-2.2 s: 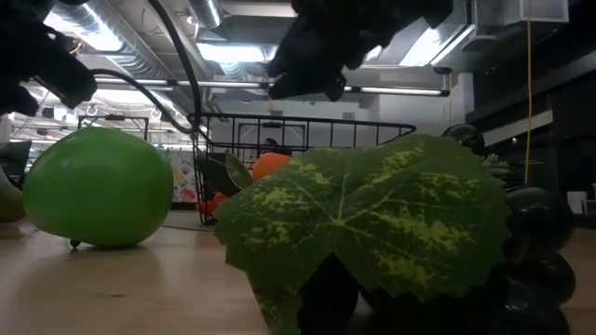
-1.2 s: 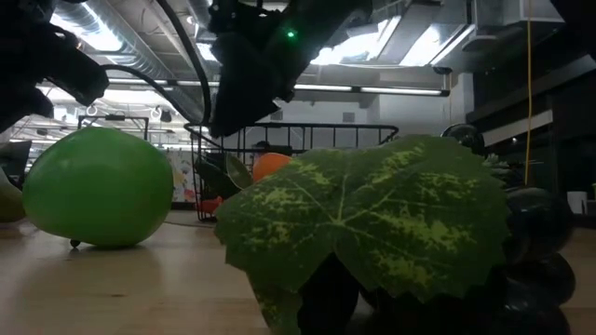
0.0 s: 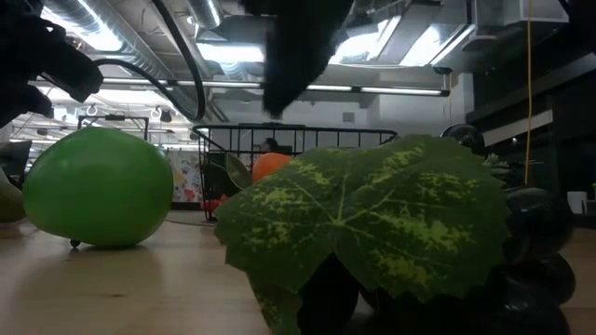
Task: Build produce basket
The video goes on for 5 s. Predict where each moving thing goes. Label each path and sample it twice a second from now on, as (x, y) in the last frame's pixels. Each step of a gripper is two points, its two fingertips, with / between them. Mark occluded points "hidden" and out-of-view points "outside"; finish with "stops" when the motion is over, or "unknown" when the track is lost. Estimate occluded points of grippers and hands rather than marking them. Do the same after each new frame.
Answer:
green pear: (7, 198) (7, 198) (7, 198) (7, 199) (7, 200) (5, 201) hidden hidden hidden hidden (8, 172)
robot's left gripper: outside outside (12, 164)/outside (41, 193)/(34, 195) (50, 198)/(44, 201) (34, 213)/(27, 216) (1, 215)/outside outside outside outside (4, 148)/(4, 148)
robot's right gripper: (264, 128)/(270, 127) (386, 50)/(375, 66) (477, 52)/(454, 68) (501, 33)/(471, 54) stops

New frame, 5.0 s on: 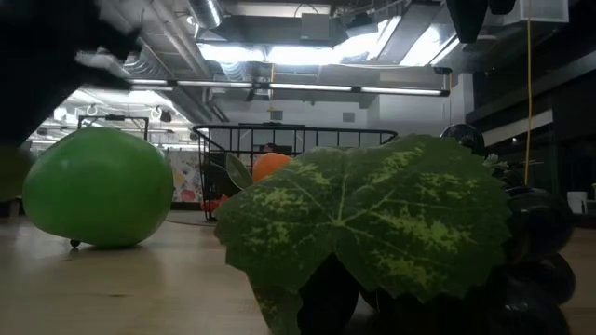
green pear: (8, 172) (121, 128) (233, 85) (286, 72) (299, 79) (301, 86) (303, 108) (304, 113) (304, 129) (283, 162) (253, 172)
robot's left gripper: (4, 148)/(4, 148) (219, 14)/(219, 14) (263, 22)/(263, 22) (282, 26)/(282, 26) (295, 40)/(295, 40) (299, 48)/(299, 48) (305, 80)/(305, 80) (306, 79)/(306, 79) (309, 76)/(309, 76) (305, 77)/(309, 76) (309, 66)/(314, 59)
robot's right gripper: (499, 34)/(471, 54) (398, 56)/(391, 54) outside (465, 20)/(473, 23) (470, 48)/(480, 48) (469, 56)/(479, 54) (467, 54)/(477, 52) (462, 45)/(473, 44) stops

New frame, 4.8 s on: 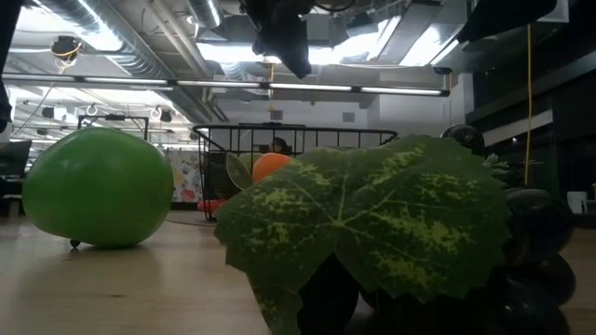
cluster of oranges with leaves: (274, 180) (274, 180) (274, 180) (274, 180) (274, 180) (274, 180) (276, 180) (277, 180) (285, 175) (358, 114) (351, 97)
robot's left gripper: (306, 75)/(311, 72) (238, 40)/(234, 22) (188, 74)/(175, 58) (231, 149)/(226, 146) (247, 138)/(242, 132) (238, 180)/(232, 179) (259, 178)/(254, 177) (253, 181)/(248, 180) (245, 181)/(245, 181) (331, 95)/(331, 95) outside

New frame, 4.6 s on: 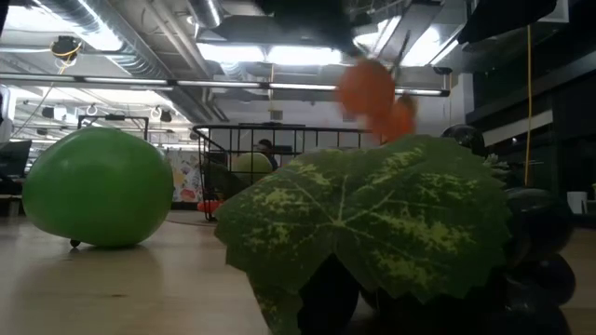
cluster of oranges with leaves: (375, 100) (345, 96) (314, 93) (307, 106) (301, 119) hidden hidden hidden hidden hidden hidden
robot's left gripper: (352, 62)/(352, 62) outside (314, 68)/(314, 68) (308, 78)/(308, 78) (304, 80)/(305, 81) (301, 81)/(307, 83) (278, 72)/(282, 70) (167, 139)/(168, 137) (164, 147)/(165, 143) (178, 152)/(179, 149) (146, 130)/(146, 130)

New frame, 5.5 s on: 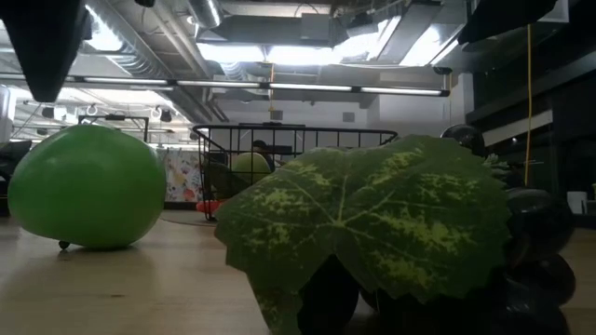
green apple: (87, 187) (87, 187) (137, 189) (188, 191) (141, 191) (94, 191) stops
robot's left gripper: (57, 101)/(57, 101) (36, 97)/(36, 97) (135, 139)/(135, 139) (234, 142)/(234, 142) (222, 161)/(222, 161) (163, 150)/(163, 150) (121, 115)/(121, 115) (68, 105)/(68, 105) (90, 116)/(90, 116) (119, 123)/(119, 123) (131, 125)/(131, 125)

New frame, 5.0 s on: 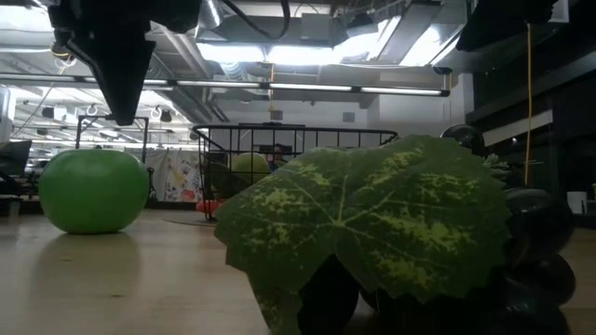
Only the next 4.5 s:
robot's left gripper: (131, 125)/(131, 125) (148, 124)/(148, 124) (150, 123)/(150, 123) (133, 64)/(133, 64) (151, 57)/(151, 57) (86, 60)/(86, 59) (87, 67)/(83, 60) (85, 87)/(81, 83) (94, 123)/(92, 123) (108, 127)/(106, 126)

